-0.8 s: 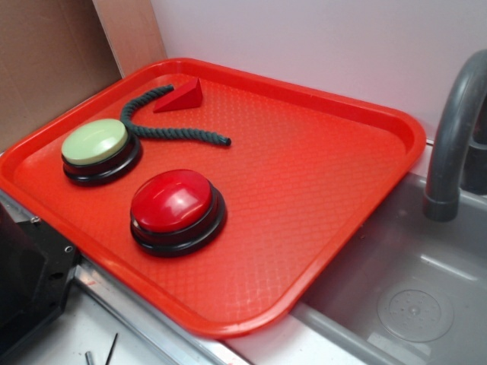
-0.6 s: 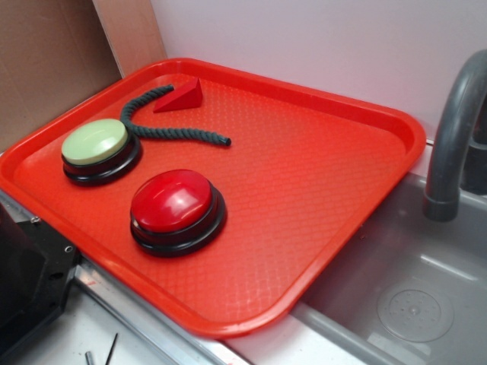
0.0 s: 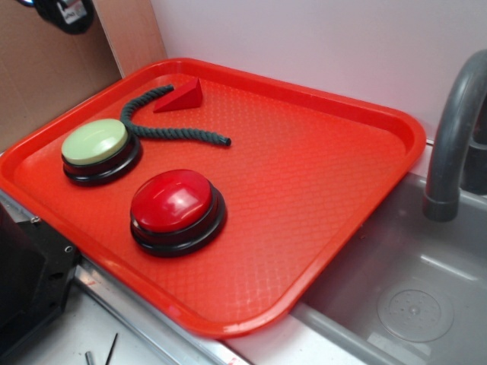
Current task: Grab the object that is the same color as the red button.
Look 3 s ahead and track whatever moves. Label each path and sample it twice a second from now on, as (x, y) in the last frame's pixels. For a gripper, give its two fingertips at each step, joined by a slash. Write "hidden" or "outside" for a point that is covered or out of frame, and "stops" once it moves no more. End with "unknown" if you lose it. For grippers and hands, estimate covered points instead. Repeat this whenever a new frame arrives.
red wedge block: (183, 97) (183, 97) (183, 97) (183, 98) (184, 90) (185, 70) (187, 49)
robot's right gripper: (38, 9)/(74, 31) (132, 44)/(148, 69) (167, 64)/(184, 88) (177, 75)/(191, 99) (185, 93)/(194, 114) (186, 97)/(190, 112) (191, 63)/(207, 75)

